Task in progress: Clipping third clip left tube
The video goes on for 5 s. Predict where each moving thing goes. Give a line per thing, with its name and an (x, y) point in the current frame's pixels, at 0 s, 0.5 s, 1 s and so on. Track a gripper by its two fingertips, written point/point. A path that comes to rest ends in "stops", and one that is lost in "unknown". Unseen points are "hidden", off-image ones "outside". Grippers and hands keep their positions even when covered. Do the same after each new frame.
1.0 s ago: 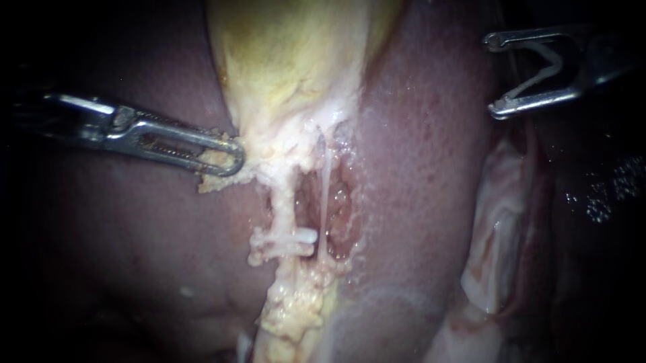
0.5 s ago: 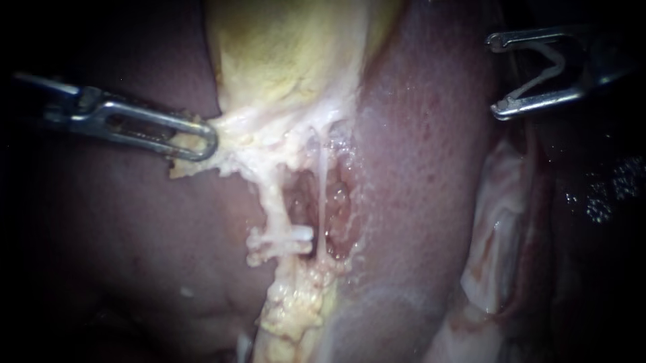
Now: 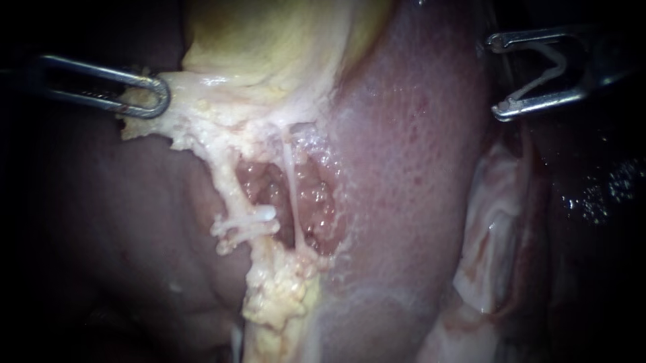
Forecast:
white surgical clip: (535, 75) (504, 101) (433, 143) (362, 185) (320, 199) (293, 199) (267, 199) (239, 196) (233, 199) stops
right gripper: (489, 42)/(495, 114) (457, 68)/(462, 139) (389, 112)/(393, 181) (321, 157)/(323, 222) (281, 173)/(281, 236) (255, 173)/(255, 235) (230, 173)/(228, 234) (202, 172)/(199, 229) (193, 176)/(189, 233) (192, 186)/(187, 219) (190, 195)/(190, 209)

